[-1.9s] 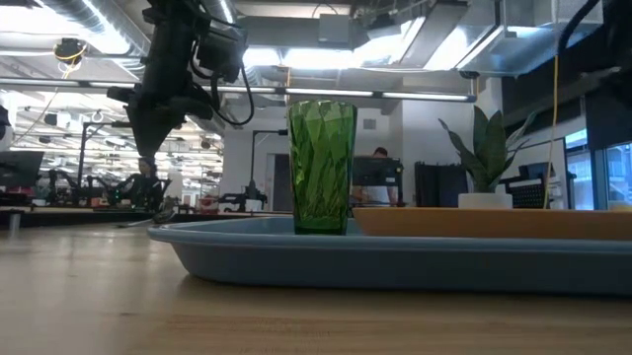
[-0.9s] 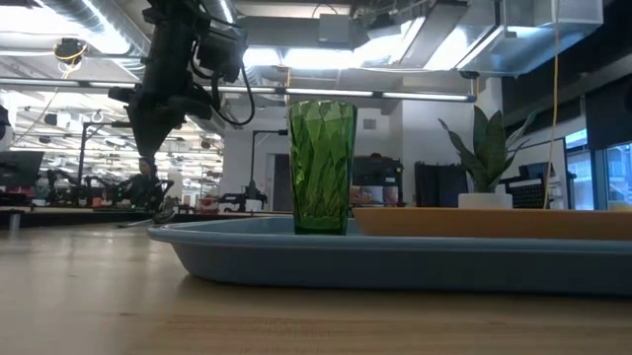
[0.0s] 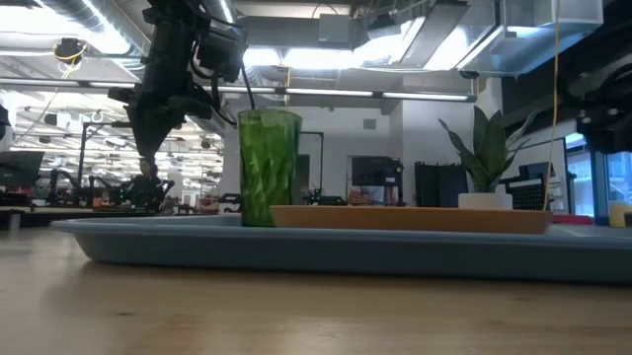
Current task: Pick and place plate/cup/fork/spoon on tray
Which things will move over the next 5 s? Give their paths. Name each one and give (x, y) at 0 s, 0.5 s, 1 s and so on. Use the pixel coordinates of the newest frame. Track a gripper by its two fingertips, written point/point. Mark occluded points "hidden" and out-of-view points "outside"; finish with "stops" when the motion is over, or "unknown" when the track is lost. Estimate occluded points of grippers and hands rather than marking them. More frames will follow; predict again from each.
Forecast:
blue tray: (393, 248) (371, 247) (350, 245) (334, 243) stops
green textured cup: (269, 168) (256, 168) (244, 168) (233, 168) stops
orange plate: (411, 219) (387, 218) (366, 217) (349, 217) stops
robot's left gripper: (145, 157)/(149, 159) (145, 157)/(149, 159) (145, 157)/(149, 159) (141, 157)/(145, 158) (136, 146)/(141, 147) (140, 148)/(145, 149) (149, 151)/(155, 152) stops
robot's right gripper: outside outside (605, 252)/(607, 252) outside (612, 124)/(613, 124) (571, 74)/(572, 75) (490, 84)/(492, 85) (356, 74)/(357, 76) (340, 125)/(341, 126) (327, 176)/(328, 177) (329, 181)/(330, 182)

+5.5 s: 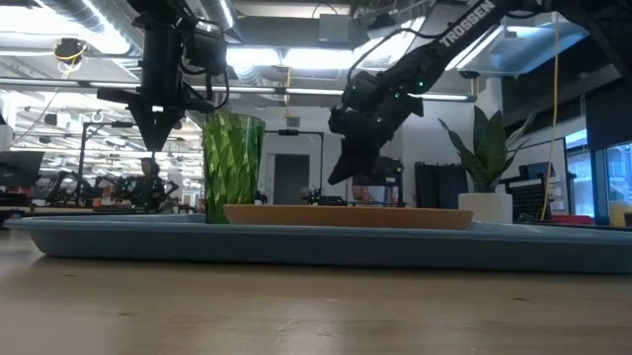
robot's left gripper: (152, 152)/(159, 153) (160, 153)/(166, 153) (149, 179)/(151, 179) (145, 194)/(151, 194) (152, 205)/(160, 205) (148, 221)/(155, 222) (150, 222)/(157, 222) (152, 221)/(158, 222) (153, 226)/(153, 226) (150, 225)/(150, 225) (143, 209)/(143, 209)
robot's right gripper: (331, 182)/(331, 182) (335, 151)/(335, 151) (338, 125)/(338, 125) (339, 124)/(339, 124) (339, 124)/(339, 124) (340, 126)/(340, 126) (341, 126)/(341, 126) (341, 126)/(341, 127) (341, 126)/(341, 127) (345, 128)/(346, 128) (349, 130)/(349, 130)

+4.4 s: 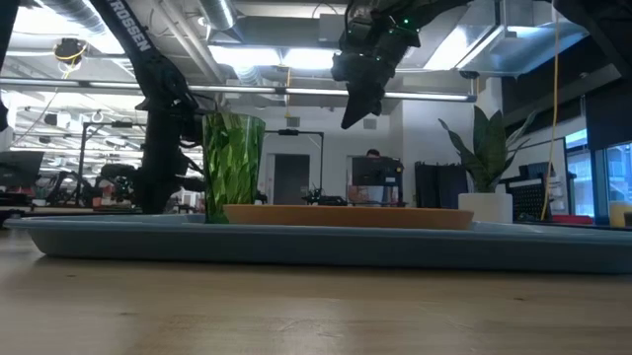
spoon with teal handle: hidden hidden (116, 160) (105, 147) (90, 119) (93, 72) (110, 72) (115, 70) (119, 68) (122, 67) (122, 60)
robot's left gripper: (153, 226)/(153, 226) (145, 213)/(145, 213) (142, 180)/(142, 180) (129, 150)/(129, 150) (100, 130)/(100, 130) (91, 78)/(91, 78) (134, 75)/(134, 75) (143, 69)/(143, 69) (154, 72)/(154, 72) (154, 71)/(154, 71) (154, 64)/(154, 64)
robot's right gripper: (344, 127)/(344, 127) (349, 130)/(349, 130) (355, 132)/(355, 132) (369, 129)/(369, 129) (360, 110)/(360, 110) (341, 79)/(340, 80) (308, 38)/(306, 41) (307, 43)/(304, 46) (280, 33)/(272, 36) (262, 27)/(254, 29) (255, 46)/(247, 47)

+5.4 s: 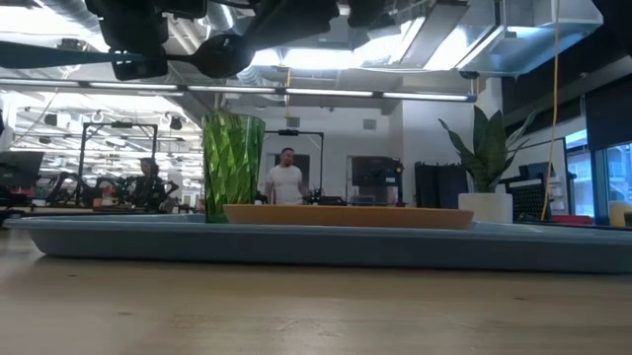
spoon with teal handle: (122, 57) (123, 58) (124, 59) (136, 61) (161, 76) (204, 115) (267, 157) (288, 124) hidden (403, 45) (428, 56)
robot's left gripper: (156, 61)/(156, 61) (155, 58)/(155, 58) (156, 59)/(156, 59) (172, 71)/(171, 62) (167, 69)/(167, 59) (160, 84)/(159, 75) (170, 57)/(169, 48) (176, 48)/(175, 40) (184, 48)/(184, 40) (197, 40)/(197, 31) (198, 42)/(198, 33)
robot's right gripper: (255, 49)/(247, 49) (255, 57)/(248, 56) (252, 50)/(252, 50) (252, 51)/(252, 51) (270, 67)/(270, 67) (298, 87)/(298, 87) (355, 103)/(355, 103) (382, 72)/(382, 72) outside outside outside

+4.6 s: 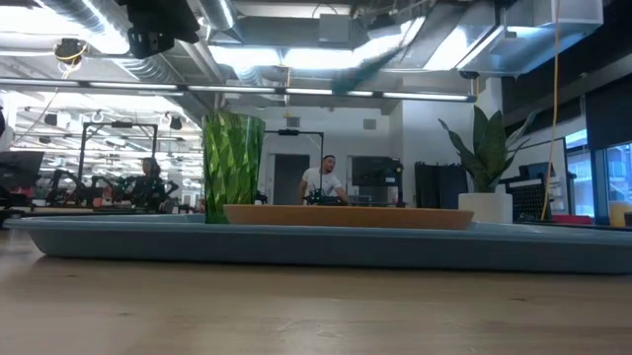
spoon with teal handle: (403, 45) (434, 59) (453, 95) (474, 125) (497, 145) (497, 158) (462, 158) (416, 134) (386, 102) (370, 92) (356, 87)
robot's left gripper: (197, 40)/(197, 31) (198, 42)/(198, 33) (199, 42)/(198, 34) (198, 42)/(197, 34) (210, 57)/(207, 53) (221, 73)/(218, 71) (221, 76)/(218, 74) (220, 77)/(219, 75) (219, 75)/(218, 72) (217, 64)/(215, 59) (250, 35)/(246, 31)
robot's right gripper: outside (492, 4)/(492, 4) (471, 34)/(471, 34) (468, 69)/(468, 69) (478, 87)/(478, 87) (484, 125)/(484, 125) (467, 121)/(467, 121) (450, 79)/(450, 79) (446, 43)/(446, 43) (437, 42)/(437, 42) (416, 39)/(416, 39)

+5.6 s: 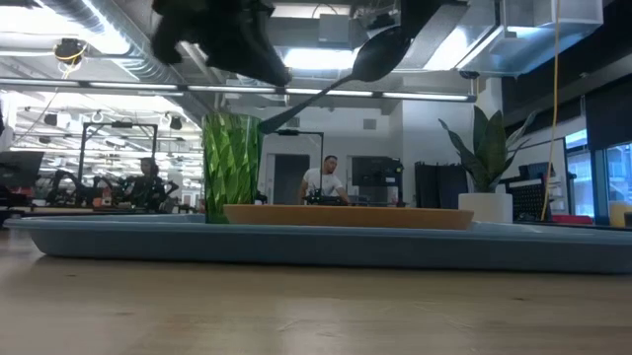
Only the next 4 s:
spoon with teal handle: (340, 81) (337, 77) (335, 74) (334, 73) (336, 69) (330, 74) (307, 51) (287, 14) (268, 24)
robot's left gripper: (290, 80)/(286, 83) (301, 91)/(298, 94) (303, 93)/(300, 96) (306, 107)/(303, 110) (307, 102)/(307, 102) (295, 107)/(295, 107) (290, 73)/(290, 73) (265, 19)/(265, 19) (276, 49)/(276, 49)
robot's right gripper: (410, 37)/(410, 37) (412, 30)/(412, 30) (410, 30)/(410, 30) (408, 29)/(408, 29) (415, 28)/(413, 28) (410, 31)/(401, 31) outside outside outside

